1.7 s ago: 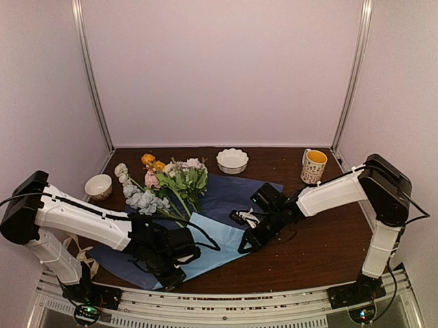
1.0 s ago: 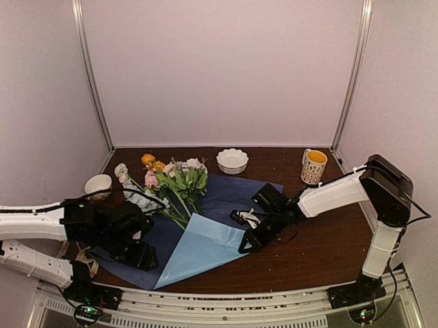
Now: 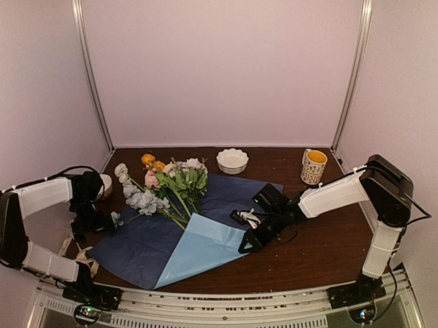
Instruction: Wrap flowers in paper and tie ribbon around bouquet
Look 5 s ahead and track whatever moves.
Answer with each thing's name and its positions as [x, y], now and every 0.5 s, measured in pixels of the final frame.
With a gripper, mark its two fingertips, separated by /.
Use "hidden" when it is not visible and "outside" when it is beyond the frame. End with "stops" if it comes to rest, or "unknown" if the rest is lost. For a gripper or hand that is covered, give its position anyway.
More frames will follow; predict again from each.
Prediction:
blue wrapping paper: [185, 231] [186, 230] [188, 230] [190, 229] [197, 225] [206, 221] [208, 211] [212, 210] stops
bunch of flowers: [166, 190] [166, 190] [166, 190] [167, 189] [169, 188] [172, 187] [175, 188] stops
robot's left gripper: [87, 242]/[111, 234] [101, 252]/[115, 246] [109, 241]/[109, 241] [118, 227]/[118, 227] [128, 213]/[128, 213] [159, 181]/[159, 181] [194, 162]/[194, 162] [195, 175]/[195, 175] stops
robot's right gripper: [240, 251]/[241, 251] [240, 251]/[241, 250] [241, 251]/[241, 250] [225, 252]/[226, 252] [210, 249]/[211, 249] [211, 247]/[212, 247] [211, 248]/[212, 248] [224, 236]/[226, 236] [243, 201]/[251, 203] [237, 208]/[246, 211] [240, 214]/[240, 214]

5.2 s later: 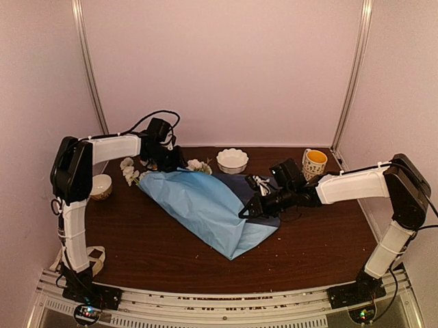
robot's left gripper: [181, 168]/[187, 166] [169, 135]/[179, 135] [182, 183]/[193, 188] [159, 179]/[173, 185] [179, 165]/[191, 175] [230, 220]/[233, 232] [233, 228]/[236, 242] [233, 229]/[236, 245] [231, 228]/[235, 246] [229, 227]/[233, 246] [235, 226]/[238, 241]
robot's right gripper: [240, 216]/[240, 216] [240, 219]/[240, 219] [241, 224]/[242, 224] [242, 225]/[242, 225] [242, 225]/[242, 225] [241, 225]/[242, 225] [239, 218]/[241, 218] [243, 216]/[250, 218] [249, 232]/[256, 234] [246, 231]/[247, 232] [247, 232]/[248, 232]

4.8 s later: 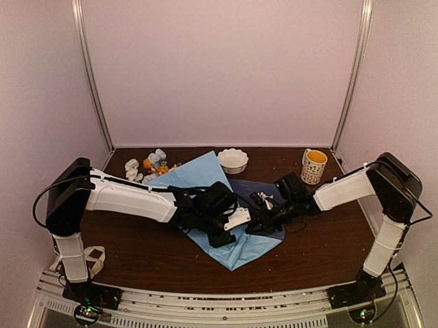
robot's left gripper: [230, 225]/[234, 242] [235, 236]/[238, 250] [236, 240]/[238, 254] [235, 238]/[240, 255] [242, 235]/[248, 253] [239, 237]/[245, 250] [241, 237]/[246, 253] [243, 243]/[247, 256] stops
robot's right gripper: [247, 231]/[247, 231] [248, 230]/[249, 230] [253, 219]/[260, 221] [258, 235]/[263, 237] [252, 232]/[259, 236] [246, 226]/[254, 231] [246, 224]/[247, 224] [248, 225]/[250, 225] [279, 212]/[288, 213] [283, 238]/[292, 242] [278, 239]/[281, 241]

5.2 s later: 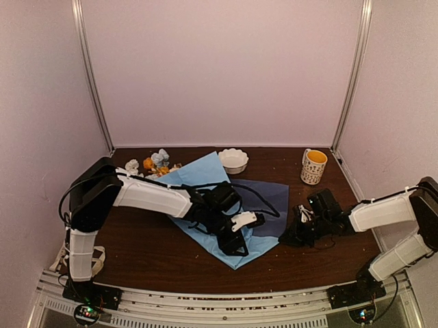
blue wrapping paper: [220, 209] [216, 206] [212, 206] [208, 207] [205, 208] [205, 211] [202, 213] [199, 214] stops
robot's left gripper: [243, 243]/[247, 256] [242, 242]/[246, 253] [239, 240]/[243, 250] [236, 232]/[240, 242] [215, 193]/[221, 204] [184, 200]/[196, 206] [191, 202]/[203, 207] [194, 198]/[207, 203] [174, 159]/[188, 164] [176, 186]/[189, 191] [173, 172]/[181, 181]
robot's right gripper: [279, 240]/[279, 240] [262, 230]/[262, 230] [253, 243]/[254, 243] [244, 250]/[244, 250] [243, 252]/[243, 252] [243, 253]/[243, 253] [233, 250]/[233, 250] [225, 265]/[225, 265] stops

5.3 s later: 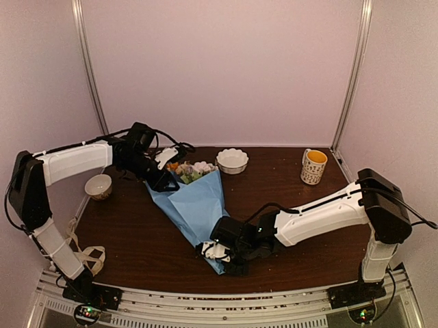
blue wrapping paper: [197, 213] [194, 210] [193, 208] stops
robot's left gripper: [175, 184]/[179, 189] [183, 176]/[183, 176] [202, 166]/[202, 166] [203, 170]/[203, 170] [204, 169]/[205, 169] [188, 131]/[204, 143] [166, 166]/[176, 169] [168, 199]/[182, 202] [169, 205]/[184, 209] [180, 208]/[189, 212] [182, 205]/[182, 205]

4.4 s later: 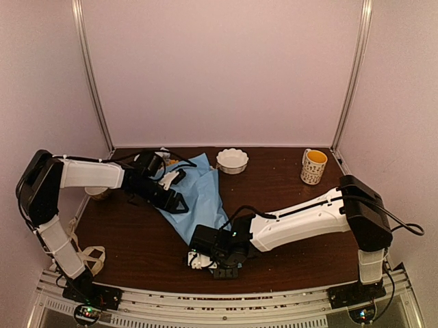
robot's left gripper: [177, 207]/[188, 211] [184, 206]/[184, 206] [176, 206]/[176, 206] [175, 207]/[175, 207] [174, 207]/[174, 207] [173, 207]/[173, 207] [164, 197]/[172, 201] [132, 210]/[145, 212] [92, 246]/[115, 240] [102, 252]/[113, 247] [108, 247]/[108, 247]
robot's right gripper: [218, 267]/[218, 266] [219, 267]/[219, 266] [221, 271]/[221, 262] [226, 212]/[238, 202] [211, 225]/[225, 226] [210, 224]/[215, 225] [213, 225]/[213, 225] [218, 228]/[218, 228] stops

